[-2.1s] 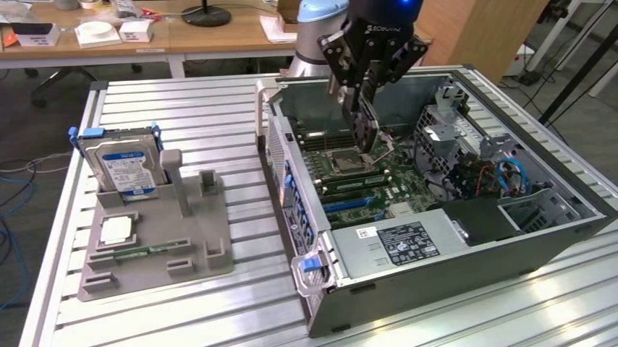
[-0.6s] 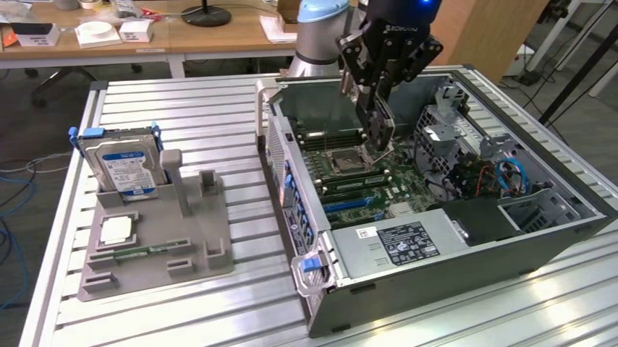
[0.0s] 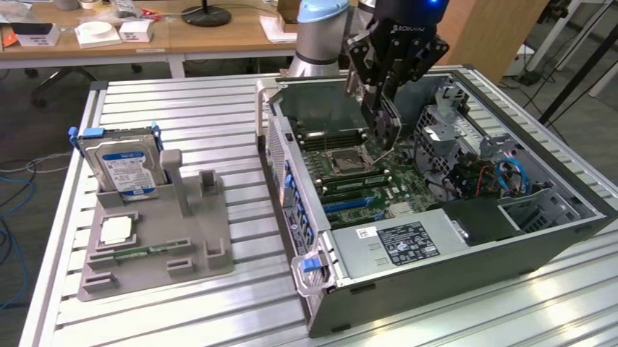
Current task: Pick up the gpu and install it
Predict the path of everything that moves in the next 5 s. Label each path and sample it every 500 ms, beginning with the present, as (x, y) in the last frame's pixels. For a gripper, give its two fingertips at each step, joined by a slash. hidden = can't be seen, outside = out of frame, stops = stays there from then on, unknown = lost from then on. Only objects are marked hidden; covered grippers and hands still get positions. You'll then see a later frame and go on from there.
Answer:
graphics card with black cooler: (377, 104) (381, 104) (385, 104) (390, 103) (393, 103) (395, 103) (398, 102) stops
gripper: (382, 104)/(372, 105) (387, 103)/(376, 104) (392, 103)/(381, 104) (396, 102)/(386, 103) (400, 102)/(390, 103) (401, 102)/(391, 103) (405, 101)/(395, 102) (409, 101)/(399, 102) stops

